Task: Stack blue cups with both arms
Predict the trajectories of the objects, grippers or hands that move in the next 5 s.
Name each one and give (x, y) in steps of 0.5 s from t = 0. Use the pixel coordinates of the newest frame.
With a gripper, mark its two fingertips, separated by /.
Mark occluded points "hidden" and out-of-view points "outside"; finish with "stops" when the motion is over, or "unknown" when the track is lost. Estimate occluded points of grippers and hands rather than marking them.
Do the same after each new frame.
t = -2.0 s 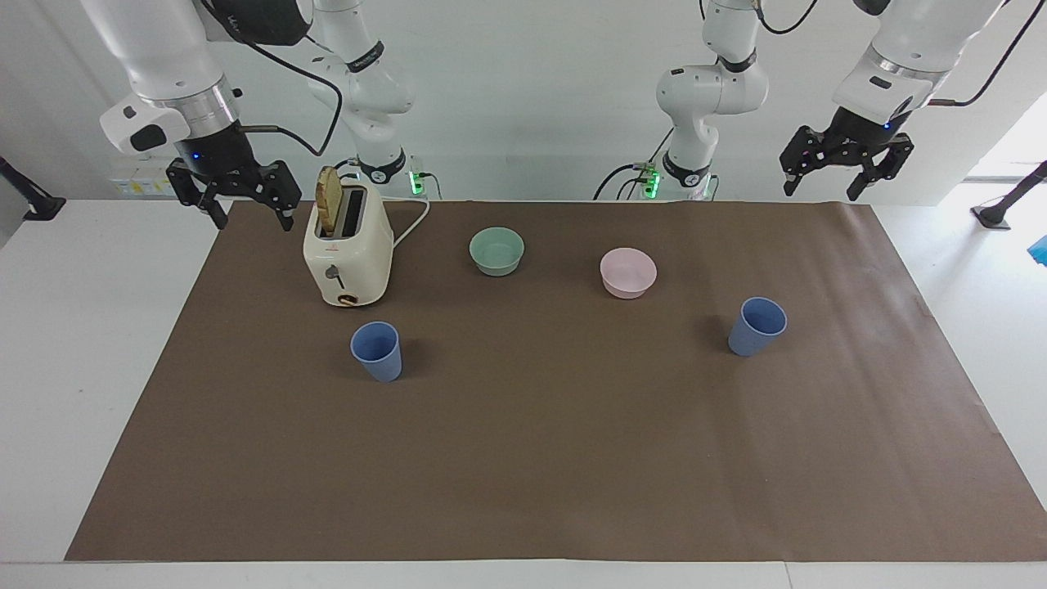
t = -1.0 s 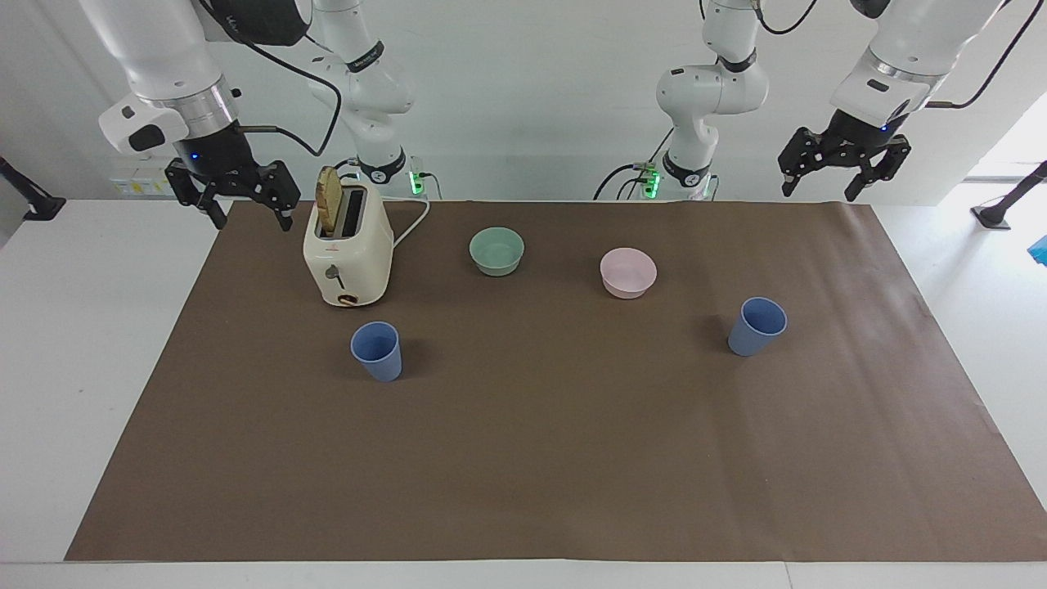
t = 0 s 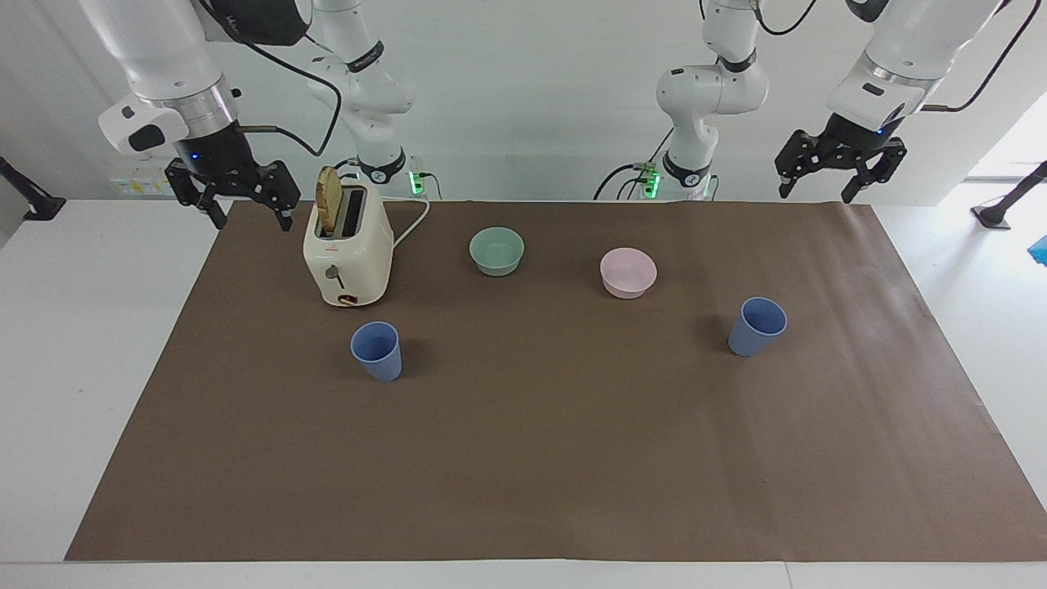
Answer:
blue cup: (757, 326) (757, 326) (757, 326) (757, 326) (757, 326) (760, 326) (762, 321) (665, 312) (603, 315) (575, 321) (563, 326)
robot's left gripper: (786, 194)/(845, 198) (795, 200)/(853, 202) (799, 265)/(850, 264) (785, 299)/(831, 296) (769, 318)/(812, 315) (777, 321)/(784, 321) (784, 316)/(786, 316) (684, 306)/(687, 306) (619, 308)/(621, 307) (589, 319)/(591, 319) (581, 321)/(583, 321)

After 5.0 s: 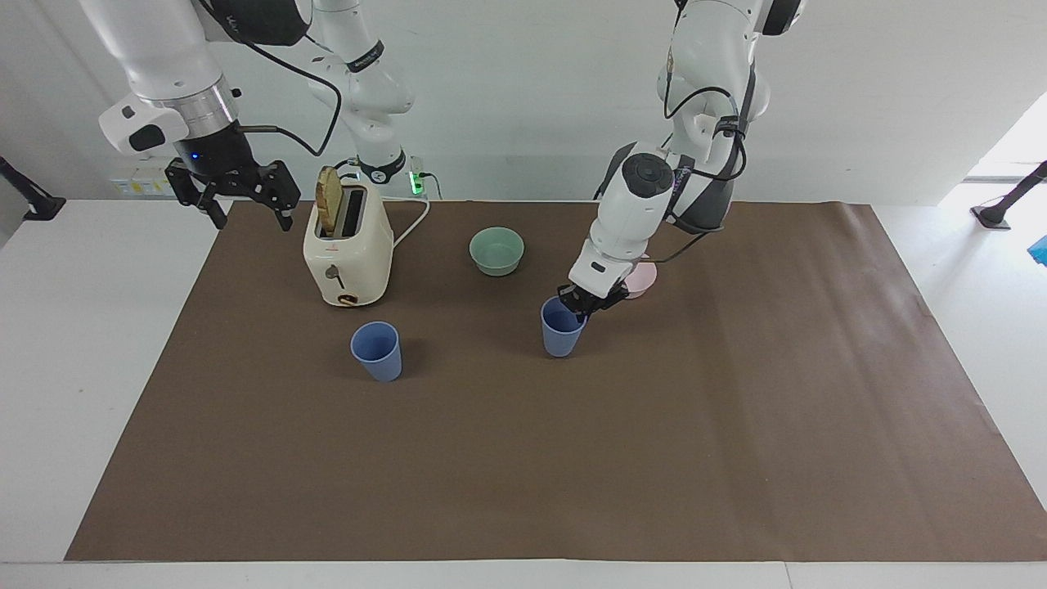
blue cup: (376, 350) (376, 350) (376, 350) (376, 350) (376, 350) (376, 350) (376, 350) (376, 353) (381, 353) (416, 333) (480, 305)
robot's left gripper: (580, 321)/(582, 321) (581, 326)/(584, 326) (578, 329)/(594, 327) (621, 318)/(667, 312) (700, 278)/(751, 278) (748, 251)/(801, 256) (764, 198)/(822, 203) (768, 190)/(827, 195) (792, 188)/(851, 192) stops
robot's right gripper: (224, 225)/(285, 227) (224, 225)/(286, 227) (227, 227)/(288, 229) (240, 247)/(299, 249) (292, 306)/(346, 303) (314, 339)/(364, 335) (325, 355)/(373, 351) (344, 358)/(365, 356) (367, 359)/(369, 358) (377, 335)/(379, 334) (458, 304)/(461, 304)

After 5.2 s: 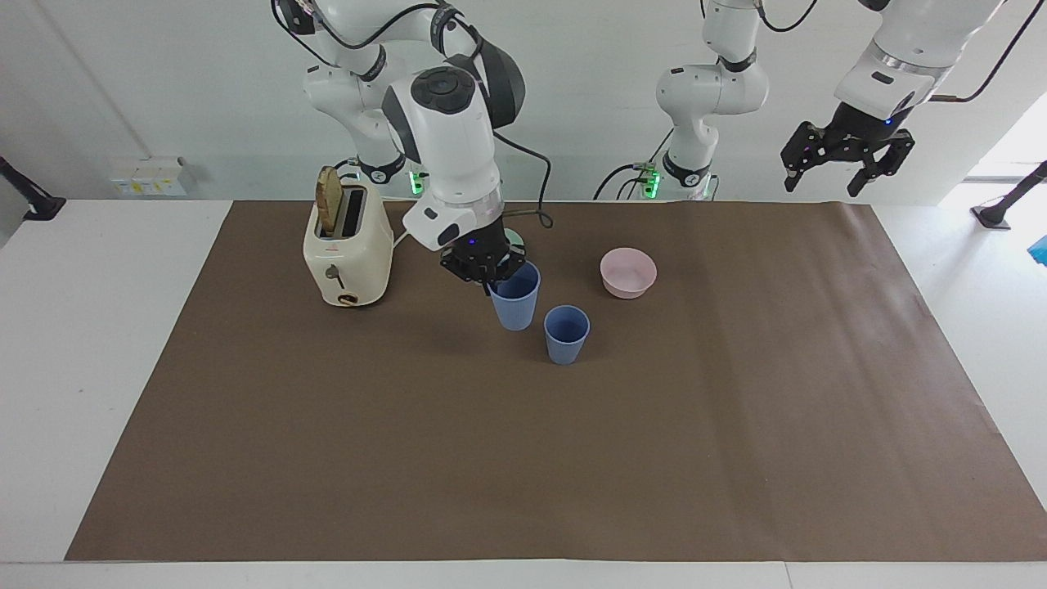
blue cup: (514, 294) (545, 288) (566, 301) (569, 305) (568, 311) (567, 317) (566, 327) stops
robot's right gripper: (488, 293)/(491, 293) (521, 287)/(523, 287) (541, 299)/(544, 299) (545, 300)/(548, 300) (543, 308)/(545, 308) (545, 314)/(547, 314) (538, 316)/(559, 316) (512, 317)/(560, 318) (409, 315)/(464, 319) (299, 284)/(360, 290) (251, 255)/(313, 263)

